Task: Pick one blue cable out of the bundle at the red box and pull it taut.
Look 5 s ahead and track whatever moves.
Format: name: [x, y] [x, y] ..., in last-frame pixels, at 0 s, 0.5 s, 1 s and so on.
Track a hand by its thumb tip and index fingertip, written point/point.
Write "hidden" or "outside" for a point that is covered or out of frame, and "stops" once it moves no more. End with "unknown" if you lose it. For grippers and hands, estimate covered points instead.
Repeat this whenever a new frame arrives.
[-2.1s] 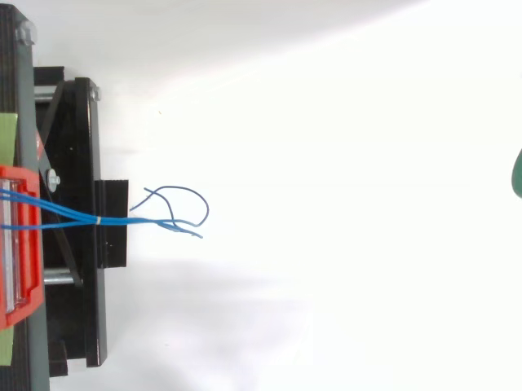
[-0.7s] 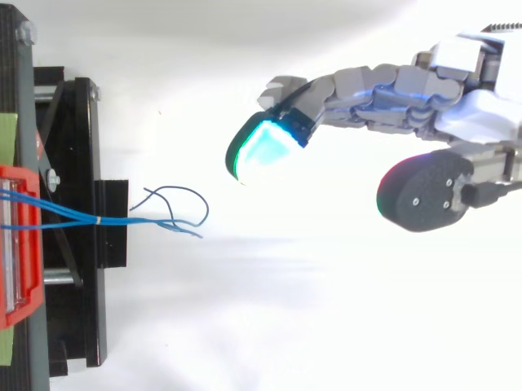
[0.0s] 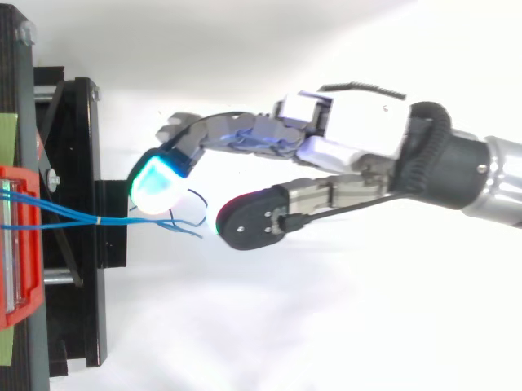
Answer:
blue cable: [140, 220] [140, 220] [139, 220] [137, 220] [142, 214] [146, 207] [151, 207] [151, 229] [155, 241] [162, 243] [169, 245]
blue cable: [114, 222] [114, 222] [114, 222] [113, 222] [116, 214] [118, 208] [120, 209] [120, 229] [120, 240] [122, 242] [124, 245]
blue cable: [103, 222] [103, 222] [102, 222] [102, 222] [105, 215] [108, 210] [111, 211] [111, 231] [113, 243] [116, 244] [119, 245]
robot hand: [214, 223]/[145, 205] [165, 248]/[102, 235] [135, 258]/[79, 245] [116, 256]/[70, 244] [117, 238]/[90, 231] [115, 225]/[96, 223] [114, 220]/[100, 223] [131, 250]/[114, 244] [140, 269]/[127, 257] [139, 274]/[129, 260] [142, 279]/[131, 263]

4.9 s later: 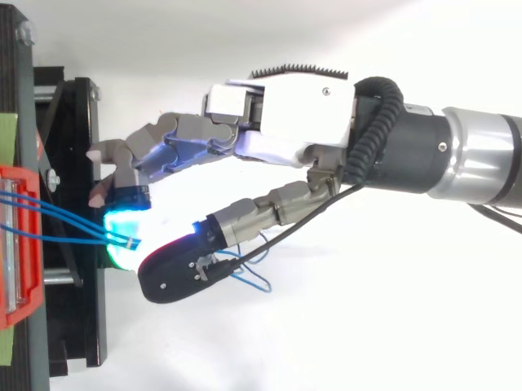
blue cable: [168, 244] [172, 248] [173, 245] [173, 244] [174, 244] [173, 244] [175, 239] [178, 242] [185, 232] [198, 210] [202, 204]
blue cable: [124, 244] [126, 249] [113, 261] [109, 259] stops
blue cable: [119, 244] [120, 249] [104, 263] stops
robot hand: [139, 278]/[130, 262] [151, 285]/[137, 264] [168, 301]/[144, 264] [160, 295]/[144, 265] [152, 285]/[143, 265] [148, 278]/[143, 265] [144, 275]/[146, 264] [146, 282]/[149, 266] [161, 274]/[166, 256] [204, 257]/[203, 235] [216, 252]/[214, 229]

